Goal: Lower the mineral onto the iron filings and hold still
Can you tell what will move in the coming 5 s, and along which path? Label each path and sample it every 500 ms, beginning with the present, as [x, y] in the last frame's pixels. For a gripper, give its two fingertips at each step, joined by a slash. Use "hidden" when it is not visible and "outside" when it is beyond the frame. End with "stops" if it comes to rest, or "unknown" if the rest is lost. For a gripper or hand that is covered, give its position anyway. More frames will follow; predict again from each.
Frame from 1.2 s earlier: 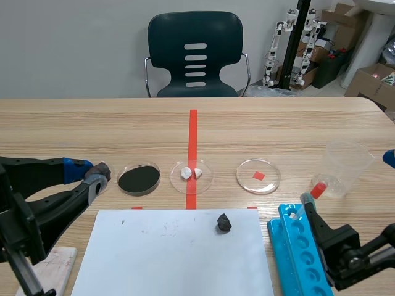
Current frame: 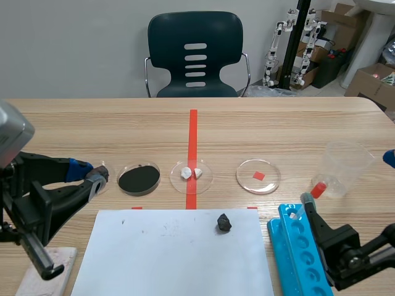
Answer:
dark brown mineral: [98, 175] [102, 169] hidden hidden [139, 174] [140, 176] [140, 178] [140, 180] [140, 180] [140, 180] hidden
robot's left gripper: [96, 170]/[102, 176] [107, 159]/[113, 162] [137, 164]/[143, 164] [144, 155]/[150, 155] [146, 163]/[152, 163] [141, 172]/[146, 171] [142, 175]/[148, 174] [143, 175]/[148, 174] [143, 175]/[148, 174] [143, 175]/[148, 174] [145, 165]/[150, 164]

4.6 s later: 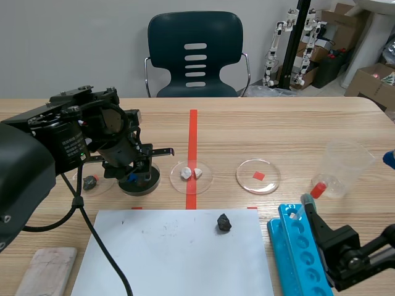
dark brown mineral: [140, 180] hidden hidden hidden hidden [121, 139] [120, 150] stops
robot's left gripper: [143, 175]/[148, 174] [145, 156]/[151, 155] [130, 112]/[136, 112] [116, 108]/[123, 111] [117, 133]/[125, 138] [117, 136]/[125, 142] [117, 146]/[124, 152] stops

